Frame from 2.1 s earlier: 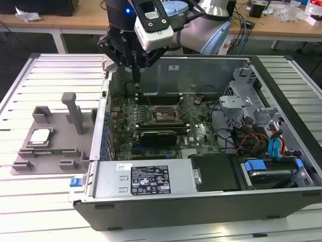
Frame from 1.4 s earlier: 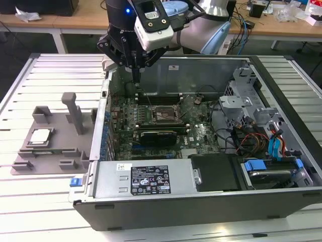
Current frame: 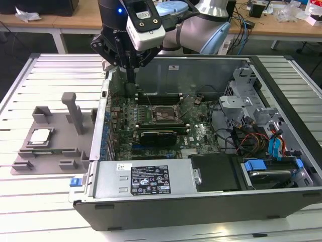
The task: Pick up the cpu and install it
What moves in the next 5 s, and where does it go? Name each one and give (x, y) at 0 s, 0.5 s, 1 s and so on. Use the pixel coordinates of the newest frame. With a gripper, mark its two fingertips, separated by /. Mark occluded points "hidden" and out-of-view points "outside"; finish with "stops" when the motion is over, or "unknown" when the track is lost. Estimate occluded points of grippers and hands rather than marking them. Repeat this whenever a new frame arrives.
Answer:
gripper: (133, 83)/(132, 83) (131, 83)/(131, 83) (129, 83)/(129, 83) (127, 83)/(127, 83) (124, 83)/(124, 83) (122, 83)/(122, 83) (118, 83)/(118, 83) (114, 83)/(113, 83) (109, 83)/(109, 83) (104, 82)/(104, 82) (100, 82)/(99, 82)

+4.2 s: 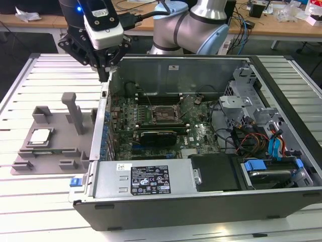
gripper: (107, 83)/(107, 83) (102, 82)/(102, 82) (98, 82)/(98, 82) (94, 82)/(94, 82) (91, 82)/(91, 82) (86, 82)/(86, 82) (82, 82)/(81, 82) (77, 83)/(76, 83) (72, 84)/(72, 84) (68, 85)/(68, 85) (64, 88)/(63, 88)

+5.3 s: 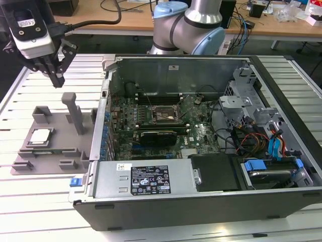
gripper: (62, 89)/(62, 89) (60, 90)/(59, 90) (56, 92)/(56, 92) (53, 94)/(52, 94) (50, 96)/(49, 96) (46, 99)/(46, 99) (44, 102)/(43, 102) (43, 105)/(42, 105) stops

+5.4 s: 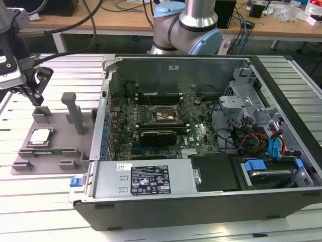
gripper: (43, 106)/(42, 106) (42, 108)/(42, 108) (42, 109)/(42, 109) (43, 110)/(42, 110) (43, 111)/(43, 111) (43, 113)/(43, 113) (45, 115)/(44, 115) (46, 117)/(46, 117) (47, 119)/(47, 119) (48, 121)/(47, 121) (45, 124)/(45, 124)

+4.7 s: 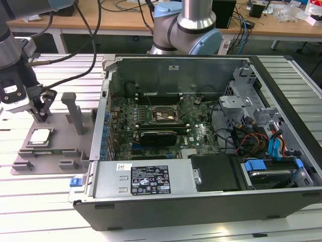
gripper: (47, 122)/(46, 122) (45, 124)/(45, 124) (44, 126)/(44, 126) (43, 129)/(43, 129) (42, 133)/(41, 133) (42, 137)/(42, 137) (42, 137)/(42, 137) (49, 137)/(36, 137) (52, 136)/(31, 136) (54, 137)/(31, 137) (55, 140)/(33, 139)

